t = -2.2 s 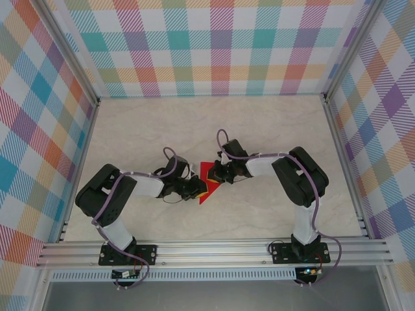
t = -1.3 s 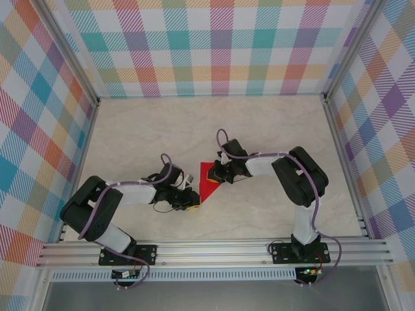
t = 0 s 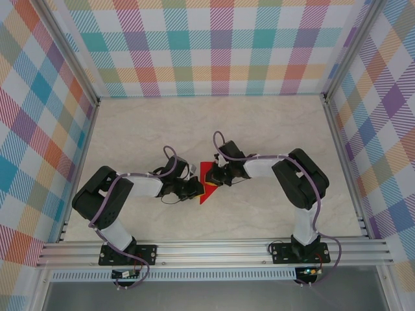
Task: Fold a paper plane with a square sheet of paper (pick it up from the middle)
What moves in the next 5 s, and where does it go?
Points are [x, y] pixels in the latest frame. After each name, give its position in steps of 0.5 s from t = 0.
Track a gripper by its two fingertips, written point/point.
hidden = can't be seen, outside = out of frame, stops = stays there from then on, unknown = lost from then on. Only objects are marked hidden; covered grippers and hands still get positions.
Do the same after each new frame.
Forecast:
left gripper: [204, 192]/[203, 194] [203, 192]/[202, 193] [203, 192]/[202, 193] [203, 192]/[202, 193] [203, 192]/[202, 193] [203, 189]/[202, 190] [204, 177]/[202, 179] [204, 179]/[202, 181] stops
right gripper: [205, 182]/[207, 184] [204, 183]/[206, 185] [210, 172]/[212, 174] [216, 163]/[219, 165] [223, 155]/[226, 157] [223, 163]/[230, 168] [219, 176]/[227, 183] [217, 176]/[226, 184] [217, 177]/[225, 185] [215, 176]/[225, 184] [213, 172]/[222, 181]

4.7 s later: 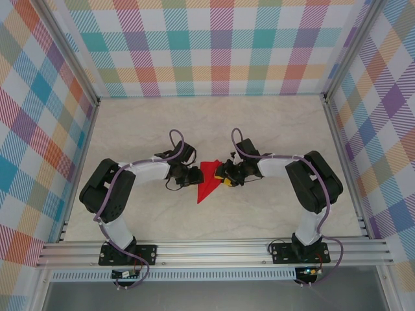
red folded paper: [209, 178] [209, 178] [209, 178] [209, 178] [208, 178] [208, 178] [208, 179] [208, 178] [207, 178] [210, 173] [226, 171]
left gripper: [204, 181]/[202, 182] [203, 181]/[202, 182] [203, 181]/[202, 182] [202, 181]/[201, 182] [202, 181]/[200, 182] [201, 181]/[200, 183] [201, 182]/[200, 183] [201, 182]/[200, 183] [201, 182]/[200, 183] [196, 181]/[195, 182] [183, 180]/[181, 183]
right gripper: [215, 176]/[224, 184] [212, 171]/[222, 179] [212, 171]/[221, 179] [211, 173]/[221, 180] [211, 174]/[221, 182] [210, 176]/[220, 184] [210, 178]/[220, 186] [209, 177]/[219, 185] [207, 177]/[217, 185] [208, 172]/[214, 177] [222, 170]/[225, 171]

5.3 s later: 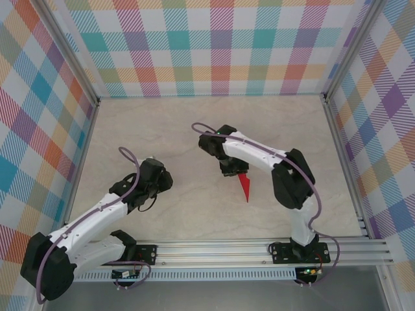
red folded paper: [242, 177] [219, 179] [213, 179] stops
left gripper: [172, 183]/[170, 186] [170, 185]/[168, 188] [176, 185]/[173, 188] [187, 184]/[183, 188] [197, 183]/[190, 188] [203, 179]/[194, 187] [210, 180]/[200, 189] [211, 178]/[204, 184] [211, 178]/[207, 181] stops
right gripper: [236, 174]/[239, 174] [213, 178]/[219, 178] [204, 174]/[213, 176] [212, 179]/[217, 181] [217, 183]/[220, 185] [220, 185]/[222, 187] [220, 185]/[223, 187] [220, 185]/[223, 187] [220, 184]/[223, 186] [222, 180]/[225, 183] [220, 186]/[223, 188]

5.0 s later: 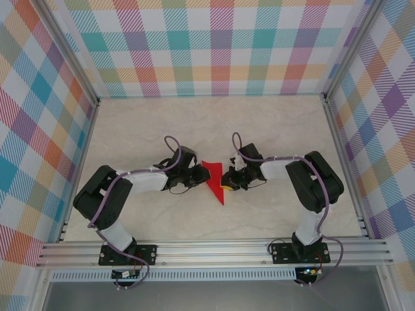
left gripper: [210, 177]/[207, 180] [210, 177]/[207, 180] [210, 177]/[207, 180] [210, 177]/[207, 179] [210, 177]/[207, 179] [210, 177]/[207, 179] [210, 176]/[207, 179] [209, 176]/[207, 179] [209, 176]/[207, 179] [205, 167]/[200, 174] [200, 168]/[194, 175]
right gripper: [220, 186]/[223, 188] [224, 180]/[226, 183] [227, 174]/[230, 177] [227, 182]/[229, 185] [218, 196]/[222, 199] [214, 201]/[219, 202] [214, 200]/[221, 201] [214, 199]/[221, 199] [215, 198]/[220, 198] stops

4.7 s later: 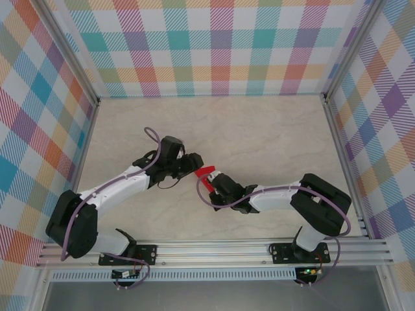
left gripper: [203, 163]/[196, 172] [198, 171]/[193, 178] [199, 175]/[193, 181] [208, 175]/[200, 181] [213, 175]/[204, 181] [215, 176]/[205, 181] stops
right gripper: [214, 196]/[219, 198] [215, 194]/[220, 198] [215, 190]/[220, 195] [215, 189]/[219, 193] [215, 190]/[219, 193] [216, 190]/[220, 193] [217, 191]/[221, 194] [220, 192]/[223, 195] [221, 194]/[225, 196] [223, 195]/[227, 198] [224, 196]/[228, 199]

